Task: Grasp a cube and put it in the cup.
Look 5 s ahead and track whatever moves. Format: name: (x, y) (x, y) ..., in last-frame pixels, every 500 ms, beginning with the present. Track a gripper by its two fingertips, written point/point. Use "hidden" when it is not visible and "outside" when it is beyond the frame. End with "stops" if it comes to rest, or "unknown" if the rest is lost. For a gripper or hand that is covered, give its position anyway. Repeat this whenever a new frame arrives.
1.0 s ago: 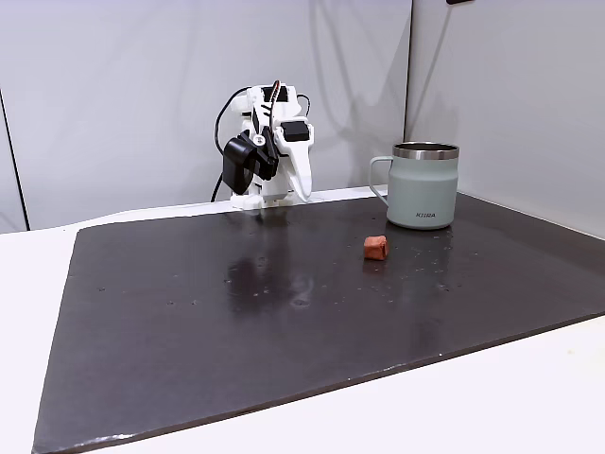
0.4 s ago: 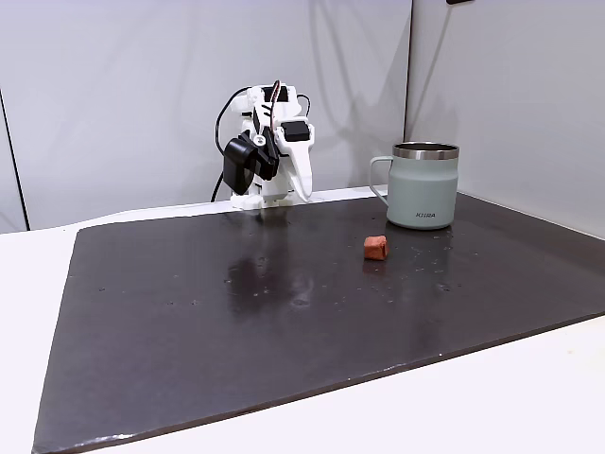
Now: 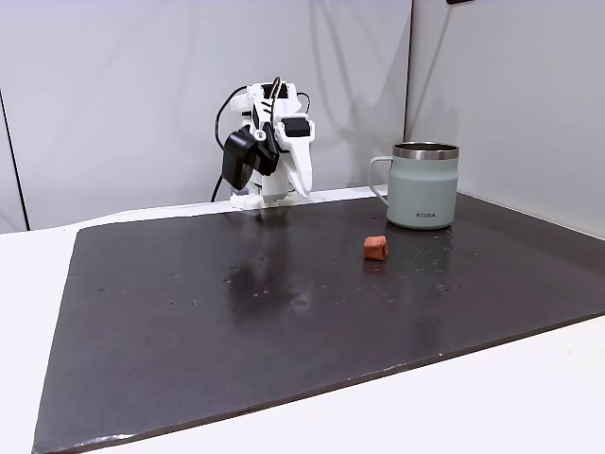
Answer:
small red cube: (375, 248) (375, 248) (375, 248) (375, 248) (375, 248) (375, 248) (375, 248) (375, 248) (371, 247) (367, 245) (368, 223)
gripper: (304, 199)/(304, 199) (322, 155)/(322, 155) (338, 167)/(338, 167) (369, 179)/(369, 179) (367, 180)/(367, 180) (363, 190)/(397, 194) (358, 222)/(391, 234) (360, 245)/(393, 259) (359, 249)/(391, 263) (360, 252)/(369, 257) (361, 240)/(369, 244)

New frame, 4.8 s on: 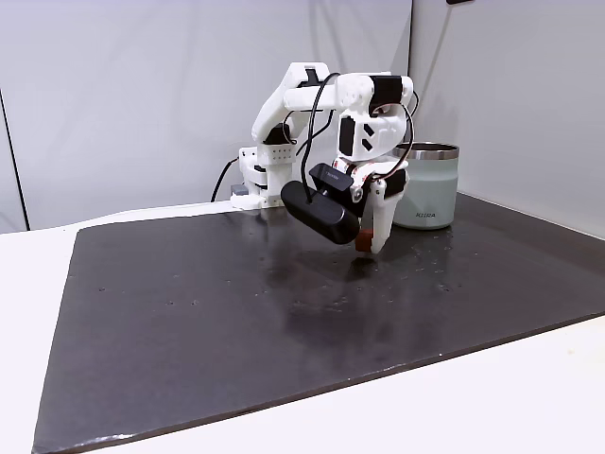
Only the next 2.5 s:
small red cube: (366, 241) (372, 195) (386, 159) (399, 123) hidden hidden
gripper: (360, 248)/(368, 252) (367, 204)/(375, 206) (357, 132)/(364, 130) (385, 127)/(394, 125) (406, 130)/(415, 129) (406, 131)/(429, 128)

